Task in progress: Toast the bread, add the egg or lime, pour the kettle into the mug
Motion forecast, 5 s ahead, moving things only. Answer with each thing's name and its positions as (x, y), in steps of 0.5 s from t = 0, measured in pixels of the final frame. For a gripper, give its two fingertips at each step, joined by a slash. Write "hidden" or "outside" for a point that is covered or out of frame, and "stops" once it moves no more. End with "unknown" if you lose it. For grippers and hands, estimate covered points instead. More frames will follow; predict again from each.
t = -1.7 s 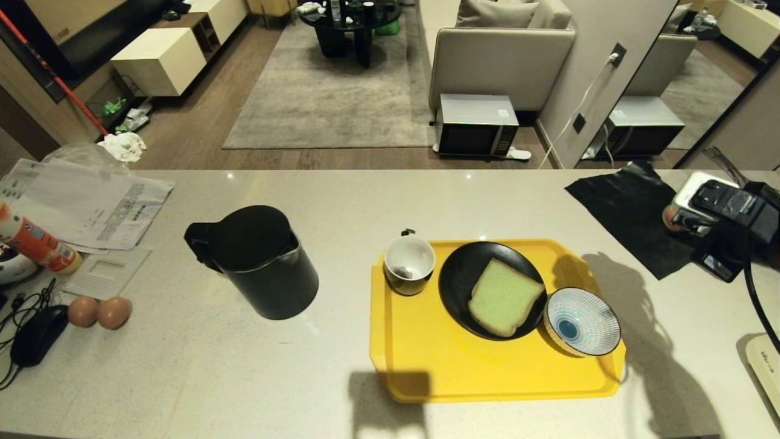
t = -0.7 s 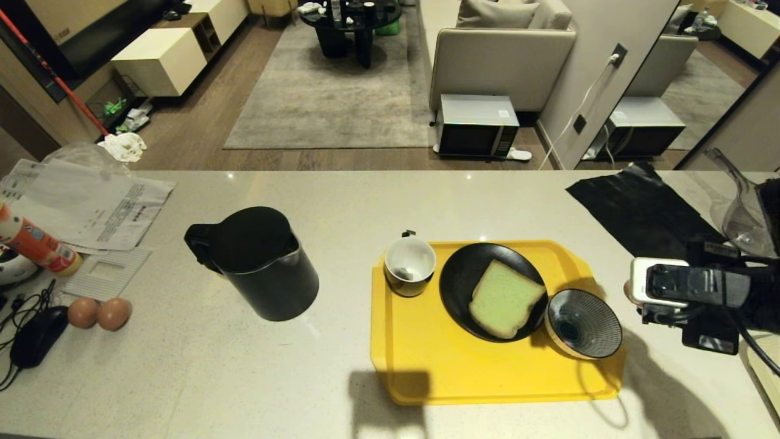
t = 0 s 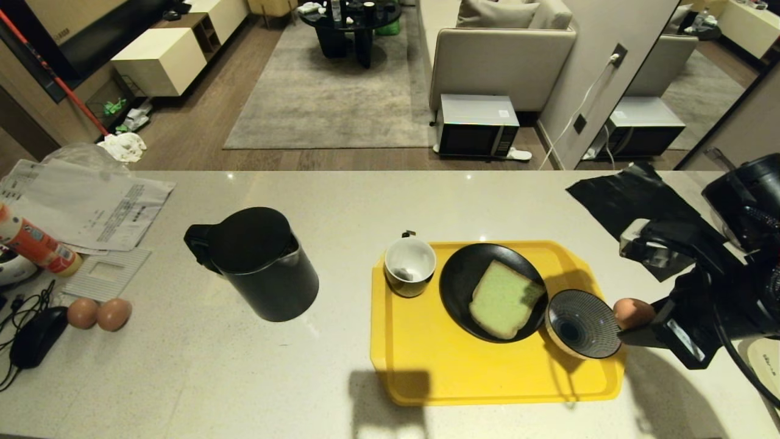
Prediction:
brown egg with black marks: (634, 315) (613, 309) (595, 306) (586, 309) (580, 311) (577, 311) (580, 315) stops
robot's right gripper: (614, 333)/(630, 312) (596, 319)/(615, 302) (580, 320)/(597, 304) (573, 321)/(589, 307) (570, 325)/(591, 306) (569, 324)/(600, 295) (574, 319)/(612, 286) (581, 307)/(624, 272) (613, 272)/(639, 254) (665, 231)/(666, 230) (704, 173)/(706, 172)

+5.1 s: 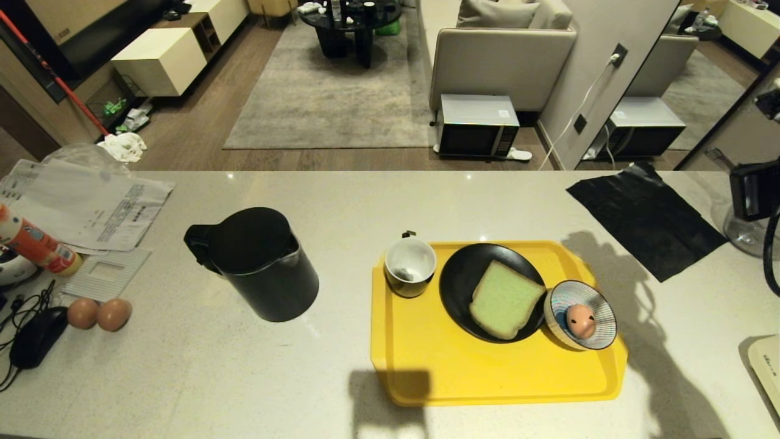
robot's right gripper: (725, 166)/(726, 166) outside outside outside outside outside stops

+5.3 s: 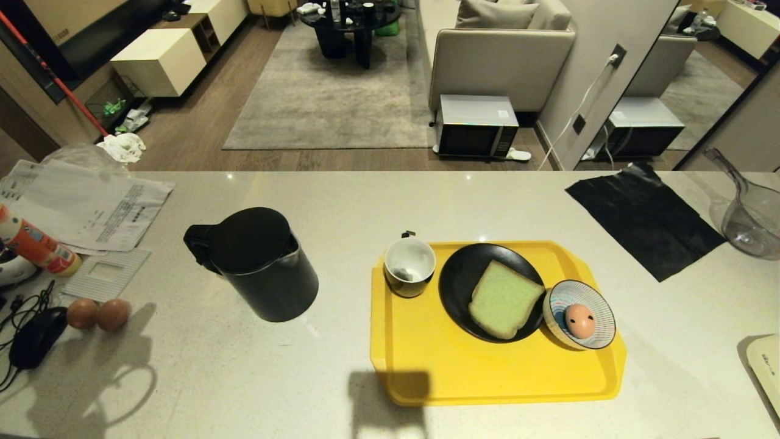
robot's left gripper: outside (29, 297)/(30, 297) (75, 325)/(76, 325) (93, 298)/(94, 298) (140, 280)/(141, 280) (152, 273)/(171, 281) (162, 252)/(195, 268) (183, 237)/(218, 255) (205, 225)/(238, 246) (203, 224)/(237, 245) (202, 219)/(237, 239)

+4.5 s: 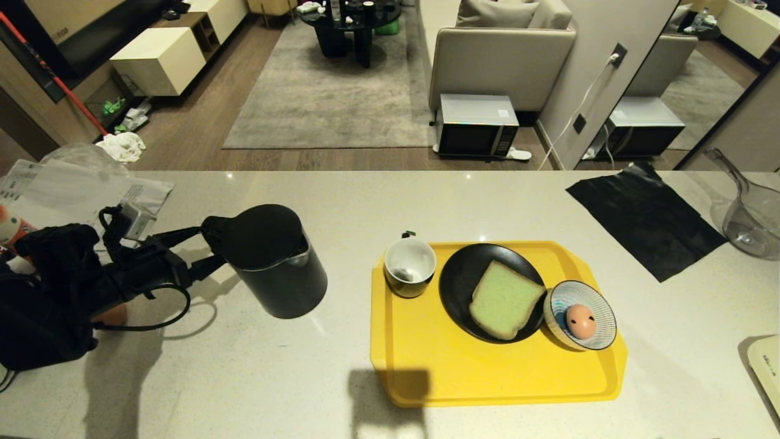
black kettle: (272, 259) (272, 259) (272, 259) (272, 259) (269, 256) (271, 253) (261, 232) (273, 213) (294, 196) (307, 202) (319, 211)
robot's left gripper: (202, 224)/(236, 245) (202, 219)/(237, 239) (214, 209)/(248, 230) (224, 204)/(257, 225) (236, 206)/(254, 217) (252, 206)/(261, 212) (239, 176)/(249, 180) (238, 141)/(249, 146) (274, 130)/(284, 137) (303, 143)/(313, 152) (308, 149)/(317, 159)

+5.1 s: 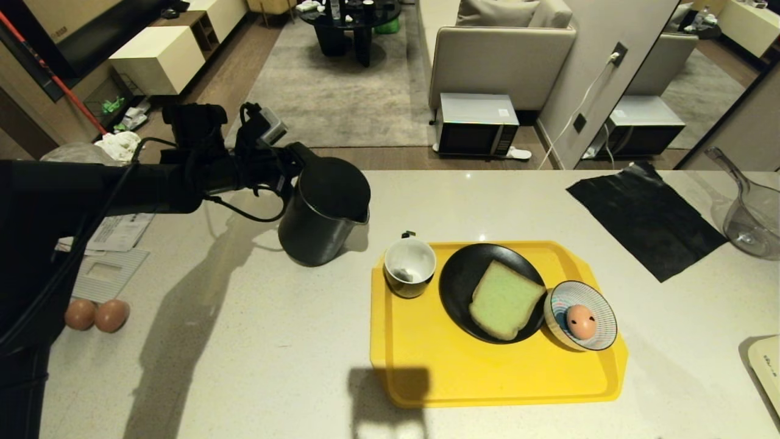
black kettle: (322, 207) (307, 183) (302, 127) (291, 99) (283, 80) (281, 75) stops
robot's left gripper: (308, 144)/(317, 154) (291, 117)/(302, 127) (269, 58)/(284, 66) (248, 17)/(265, 26) outside/(249, 1) outside outside outside outside stops

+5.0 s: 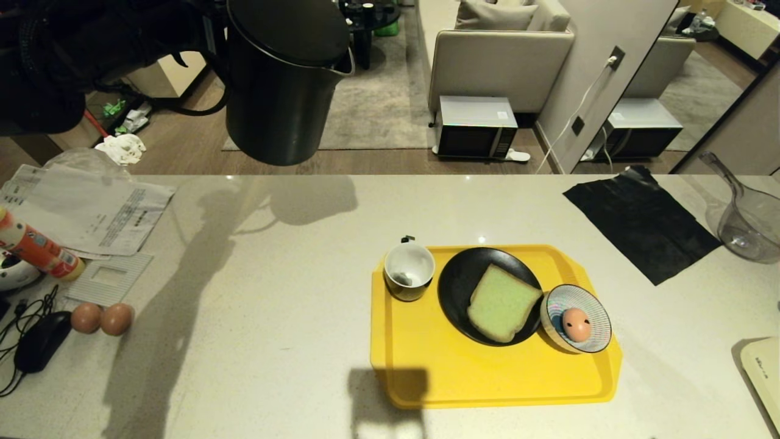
brown egg with black marks: (575, 324) (575, 325) (574, 325) (574, 326) (574, 326) (574, 326) (583, 322) (594, 319) stops
blue and white patterned bowl: (575, 318) (575, 319) (574, 319) (574, 320) (574, 320) (574, 320) (583, 317) (595, 314) stops
black kettle: (283, 73) (291, 76) (300, 78) (306, 78) (313, 72) (310, 74) (315, 79) (324, 83) (334, 126) (325, 146) (335, 154)
robot's left gripper: outside outside outside outside outside outside outside outside (309, 24)/(325, 42) (301, 52)/(312, 75) (321, 62)/(330, 84)

